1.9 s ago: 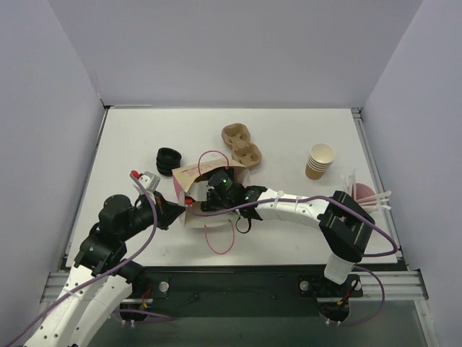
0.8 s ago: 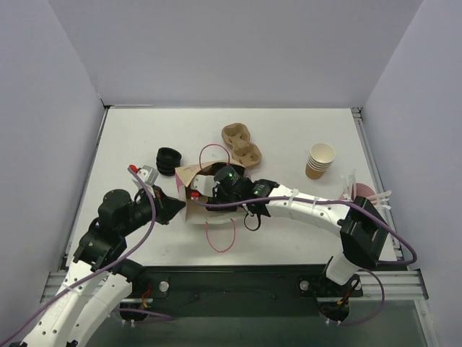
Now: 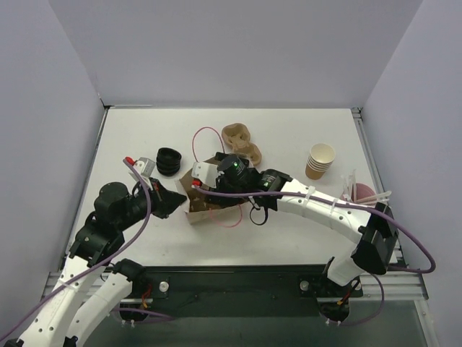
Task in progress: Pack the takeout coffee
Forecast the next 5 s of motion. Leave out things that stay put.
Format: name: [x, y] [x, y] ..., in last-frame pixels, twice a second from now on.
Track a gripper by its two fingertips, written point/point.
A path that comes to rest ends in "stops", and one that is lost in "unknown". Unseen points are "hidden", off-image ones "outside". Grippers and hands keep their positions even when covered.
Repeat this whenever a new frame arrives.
robot's left gripper: [186, 196]/[186, 196] [183, 196]/[184, 196] [174, 185]/[184, 187] [162, 167]/[186, 173] [141, 163]/[169, 167] [134, 165]/[163, 169] stops
robot's right gripper: [223, 192]/[230, 167] [216, 191]/[222, 168] [207, 170]/[219, 150] [245, 142]/[266, 133] [329, 167]/[348, 172] [337, 196]/[350, 200] [343, 198]/[348, 200] [345, 198]/[346, 198] [345, 196]/[349, 197] [346, 193]/[351, 194] [346, 189]/[350, 190]

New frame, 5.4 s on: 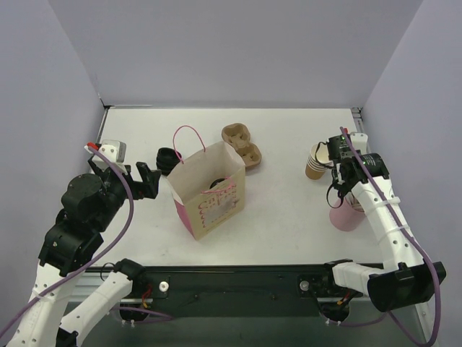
white wrapped straw: hidden hidden [371, 174] [353, 144] [282, 129] [242, 138] [233, 138] [206, 165] hidden hidden hidden
robot's left gripper: [130, 166]/[160, 170] [132, 165]/[161, 169] [132, 165]/[161, 169] [132, 165]/[161, 169] [132, 166]/[162, 170] [131, 165]/[161, 169] [131, 165]/[161, 169] [130, 166]/[160, 169] [130, 166]/[160, 170] [141, 159]/[169, 166] [155, 159]/[179, 166]
robot's right gripper: [347, 187]/[349, 187] [358, 180]/[358, 180] [385, 160]/[385, 160] [388, 135]/[388, 135] [269, 118]/[269, 118] [240, 134]/[240, 134] [247, 128]/[247, 128] [218, 151]/[218, 151] [223, 149]/[234, 150] [263, 146]/[292, 148] [268, 164]/[296, 168]

